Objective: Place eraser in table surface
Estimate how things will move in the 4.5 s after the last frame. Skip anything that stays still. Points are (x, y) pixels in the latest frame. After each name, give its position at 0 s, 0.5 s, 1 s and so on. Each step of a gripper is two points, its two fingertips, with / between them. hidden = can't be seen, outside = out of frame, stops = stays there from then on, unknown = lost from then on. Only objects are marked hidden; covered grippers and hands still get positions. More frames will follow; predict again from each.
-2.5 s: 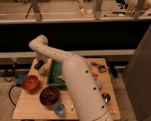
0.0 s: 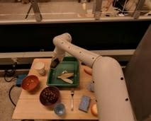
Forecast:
black eraser: (55, 63) (55, 65) (41, 72) (31, 83) (28, 92) (29, 93) (27, 97) (26, 99) (26, 101) (28, 103)
robot's right gripper: (57, 62)/(56, 62) (56, 64)/(55, 63) (42, 70)/(40, 69) (27, 80)/(26, 80) (26, 89)/(25, 90) (26, 92)/(25, 93) (24, 96)/(21, 98) (27, 95)/(16, 103) (29, 94)/(13, 106) (29, 94)/(13, 106)

